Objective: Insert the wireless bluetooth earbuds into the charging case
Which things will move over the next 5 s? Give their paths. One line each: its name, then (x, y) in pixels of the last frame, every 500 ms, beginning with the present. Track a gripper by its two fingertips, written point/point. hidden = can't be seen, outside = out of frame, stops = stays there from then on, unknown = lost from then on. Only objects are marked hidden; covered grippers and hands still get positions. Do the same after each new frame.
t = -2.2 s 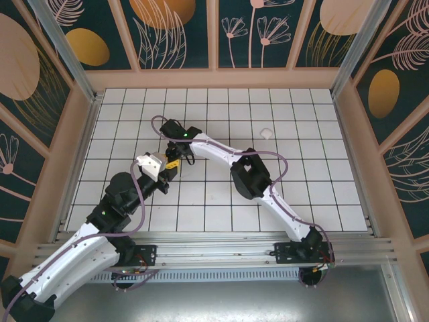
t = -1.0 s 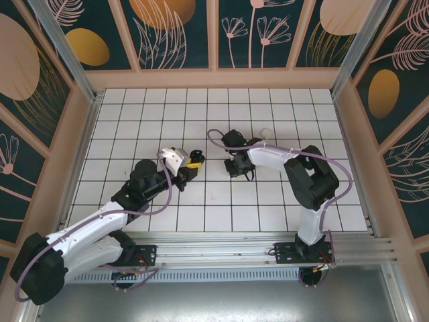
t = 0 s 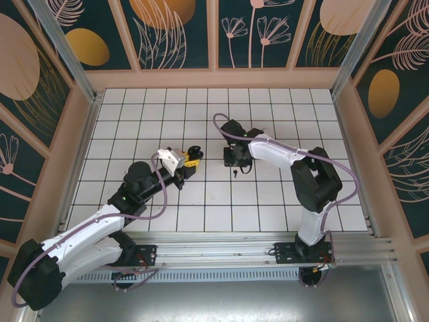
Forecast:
black charging case: (194, 152) (194, 154) (193, 155) (192, 155) (195, 157) (199, 158) (203, 158) (209, 153) (210, 151) stops
robot's left gripper: (195, 156)/(198, 159) (194, 158)/(196, 161) (194, 159)/(196, 162) (193, 158)/(196, 161) (193, 158)/(195, 161) (195, 163)/(197, 166) (203, 161)/(205, 165) (210, 154)/(212, 158) stops
robot's right gripper: (230, 163)/(237, 163) (232, 166)/(238, 168) (232, 170)/(238, 171) (233, 171)/(238, 172) (235, 171)/(238, 172) (236, 163)/(238, 164) (228, 135)/(230, 135) (218, 132)/(219, 132) (208, 140)/(208, 139) (205, 144)/(205, 144) (206, 143)/(207, 143)

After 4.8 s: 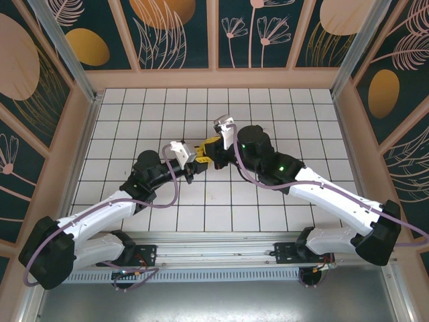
black charging case: (209, 149) (208, 147) (207, 145) (206, 144) (206, 143) (206, 144) (210, 146) (216, 149) (218, 150) (216, 147) (220, 140)
robot's left gripper: (210, 152)/(212, 156) (209, 151)/(211, 154) (208, 149)/(210, 152) (208, 147)/(210, 151) (207, 147)/(210, 150) (208, 147)/(210, 150) (213, 155)/(214, 158) (218, 153)/(219, 156) (218, 152)/(220, 156) (215, 147)/(217, 150) (218, 141)/(220, 143)
robot's right gripper: (205, 144)/(206, 143) (206, 142)/(207, 142) (206, 143)/(207, 143) (205, 144)/(207, 143) (202, 144)/(208, 141) (198, 134)/(206, 130) (219, 122)/(225, 121) (217, 138)/(219, 138) (215, 142)/(217, 142) (227, 137)/(229, 136) (262, 138)/(269, 140)

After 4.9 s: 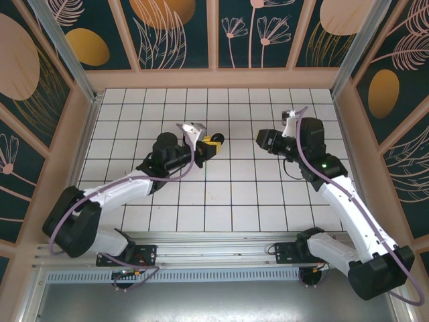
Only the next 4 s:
black charging case: (217, 140) (228, 144) (228, 149) (224, 152) stops
robot's left gripper: (216, 141)/(218, 143) (228, 146)/(230, 147) (227, 148)/(231, 149) (219, 144)/(228, 147) (182, 112)/(203, 120) (128, 140)/(153, 140) (115, 149)/(139, 145) stops
robot's right gripper: (257, 134)/(264, 136) (274, 147)/(283, 152) (279, 149)/(291, 157) (291, 141)/(306, 150) (305, 141)/(326, 152) (297, 145)/(319, 151) (292, 143)/(314, 148) stops

